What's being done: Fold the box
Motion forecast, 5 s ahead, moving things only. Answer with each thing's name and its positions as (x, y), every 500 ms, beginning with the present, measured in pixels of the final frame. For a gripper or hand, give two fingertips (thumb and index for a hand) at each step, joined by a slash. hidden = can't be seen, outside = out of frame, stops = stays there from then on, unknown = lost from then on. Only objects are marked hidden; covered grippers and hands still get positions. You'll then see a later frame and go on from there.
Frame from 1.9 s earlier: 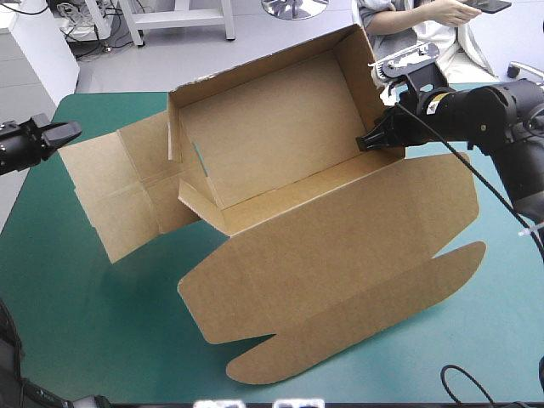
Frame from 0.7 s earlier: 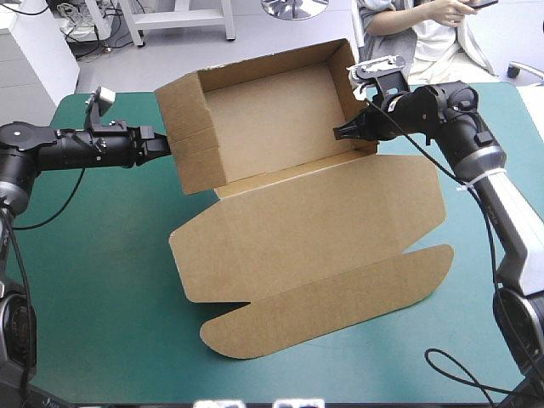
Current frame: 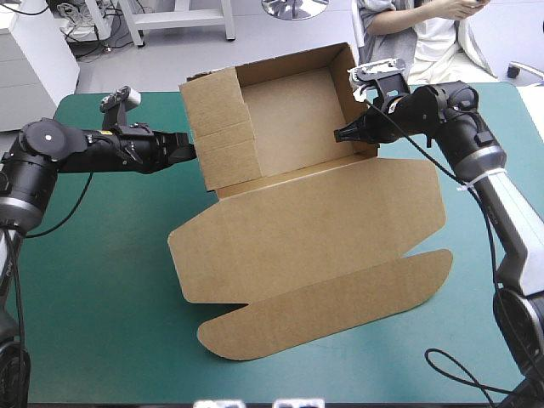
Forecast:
brown cardboard box: (300, 206) (303, 208) (306, 210) (309, 219) (318, 223) (322, 220) (315, 197) (311, 188) (292, 202) (277, 223) (282, 245)
left gripper: (201, 148)/(201, 153) (213, 142)/(214, 148) (225, 136)/(226, 142) (224, 157)/(224, 163) (231, 167)/(231, 173) (238, 172)/(236, 178) (243, 162)/(237, 169) (236, 159)/(222, 169) (220, 161)/(204, 169) (211, 169)/(195, 174) (215, 187)/(202, 189)
right gripper: (353, 127)/(361, 125) (355, 130)/(363, 128) (357, 134)/(365, 132) (354, 138)/(363, 135) (355, 139)/(364, 136) (351, 137)/(360, 134) (352, 121)/(361, 118) (356, 117)/(364, 114) (352, 135)/(361, 133) (349, 158)/(358, 158) (353, 182)/(362, 182)

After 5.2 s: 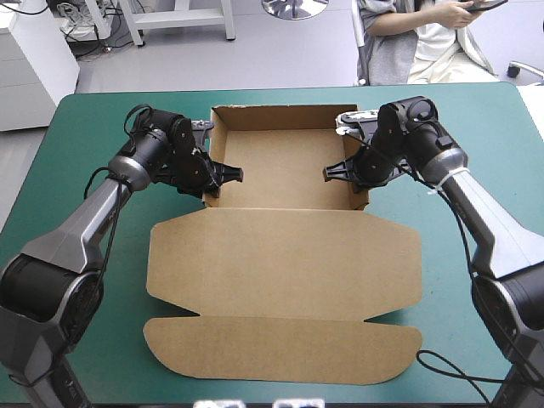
brown cardboard box: (284, 253) (274, 259) (274, 259) (273, 259) (266, 252) (261, 249) (264, 253) (264, 253) (264, 253) (269, 257) (298, 254)
left gripper: (217, 195)/(205, 195) (213, 200)/(202, 200) (212, 201)/(202, 200) (211, 200)/(196, 198) (210, 185)/(187, 183) (209, 164)/(180, 162) (194, 139)/(159, 138) (152, 136)/(106, 135) (111, 213)/(75, 208) (103, 303)/(97, 300) (105, 317)/(99, 315)
right gripper: (354, 191)/(363, 191) (344, 201)/(352, 201) (343, 201)/(352, 201) (343, 201)/(355, 200) (340, 198)/(363, 195) (335, 189)/(367, 184) (331, 171)/(366, 168) (329, 162)/(365, 160) (326, 179)/(361, 177) (328, 197)/(352, 196) (358, 194)/(367, 193)

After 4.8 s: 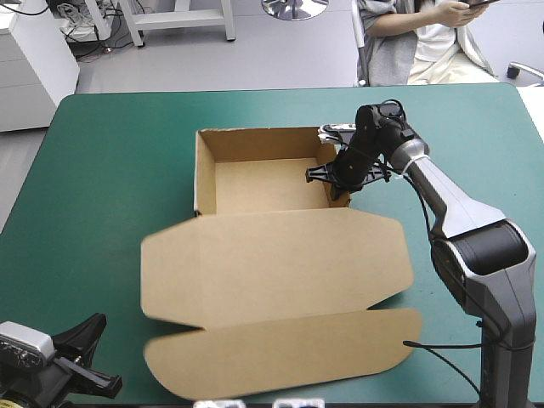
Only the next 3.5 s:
brown cardboard box: (275, 263) (333, 240) (391, 216) (437, 197) stops
dark smartphone: (483, 3) (481, 24) (479, 46) (476, 66) (470, 77) hidden hidden hidden
right gripper: (334, 199)/(343, 196) (395, 187)/(405, 188) (456, 176)/(467, 179) (504, 157)/(518, 163) (500, 115)/(527, 126) (389, 110)/(418, 131) (384, 204)/(391, 201) (419, 264)/(426, 261)
hand on the left: (469, 5)/(481, 10) (466, 23)/(473, 31) (462, 42)/(465, 51) (460, 59)/(458, 69) (458, 71)/(455, 80) (429, 68)/(427, 77) (443, 77)/(442, 84) (443, 77)/(442, 84)
hand on the right: (479, 1)/(488, 7) (477, 18)/(487, 24) (474, 35)/(487, 42) (472, 51)/(485, 58) (473, 61)/(480, 72) (459, 65)/(466, 75) (457, 72)/(462, 82) (457, 72)/(462, 82)

